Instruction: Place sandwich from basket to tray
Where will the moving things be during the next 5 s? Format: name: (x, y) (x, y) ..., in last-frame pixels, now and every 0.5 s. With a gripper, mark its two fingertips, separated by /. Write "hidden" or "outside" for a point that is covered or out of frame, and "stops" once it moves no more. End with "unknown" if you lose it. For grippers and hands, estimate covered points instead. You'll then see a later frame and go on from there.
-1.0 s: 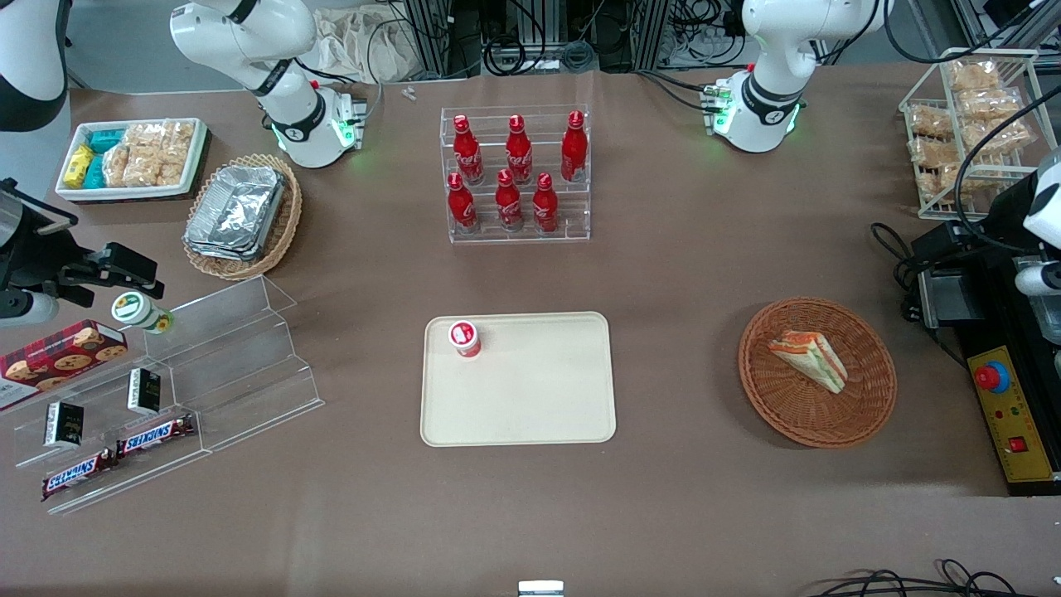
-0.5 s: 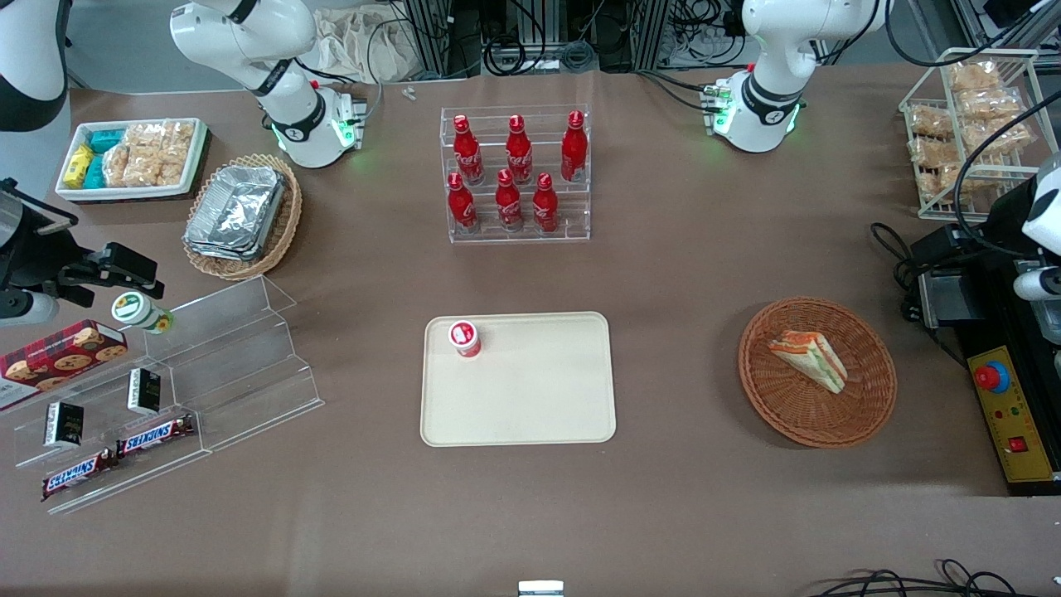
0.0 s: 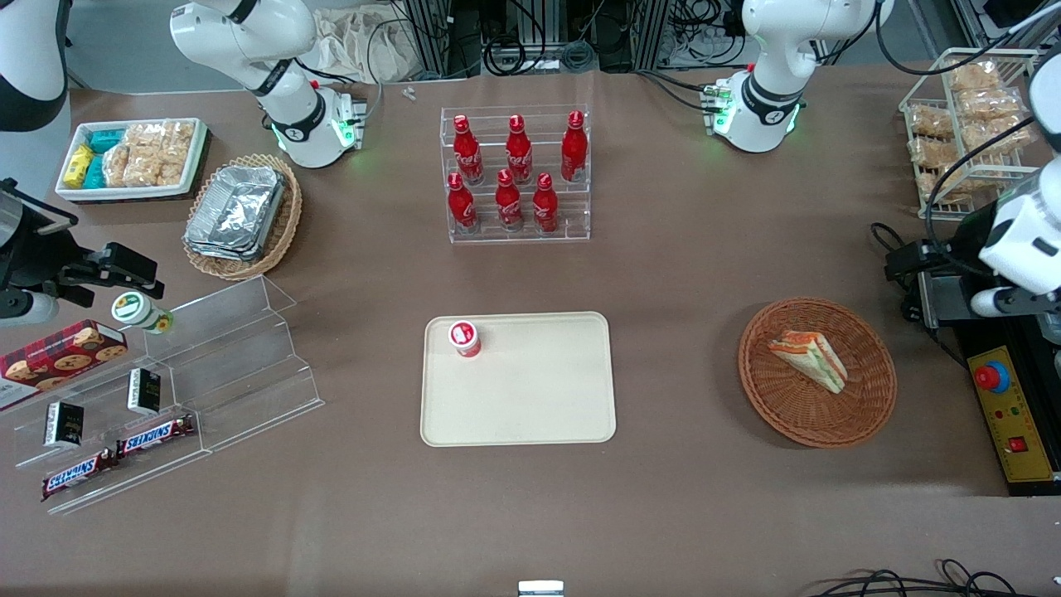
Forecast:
wrapped triangular sandwich: (811, 358) (811, 358) (811, 358) (811, 358) (811, 358) (811, 358) (812, 354) (792, 325) (772, 296) hidden hidden
gripper: (887, 277)/(948, 272) (846, 303)/(898, 293) (830, 335)/(868, 309) (818, 360)/(846, 327) (812, 370)/(837, 338) (807, 371)/(831, 340) (814, 367)/(823, 354) (846, 334)/(851, 327) (809, 291)/(817, 286) (709, 287)/(719, 285) (632, 306)/(641, 305)

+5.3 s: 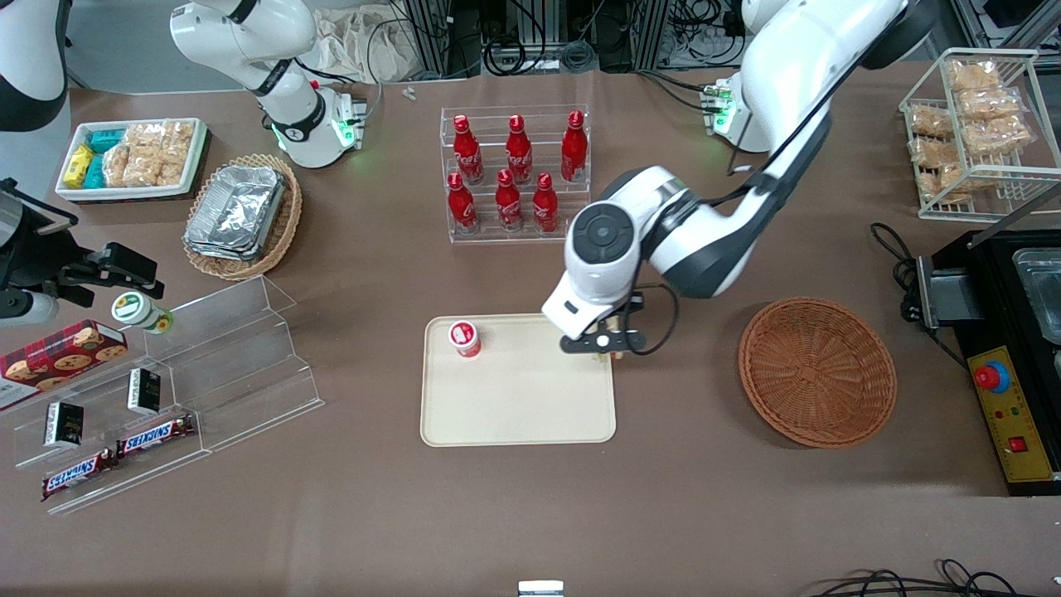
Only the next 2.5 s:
gripper: (595, 320)/(604, 320) (580, 346)/(587, 346) (579, 366)/(586, 366) (576, 359)/(611, 358) (613, 313)/(664, 315) (708, 293)/(767, 298)

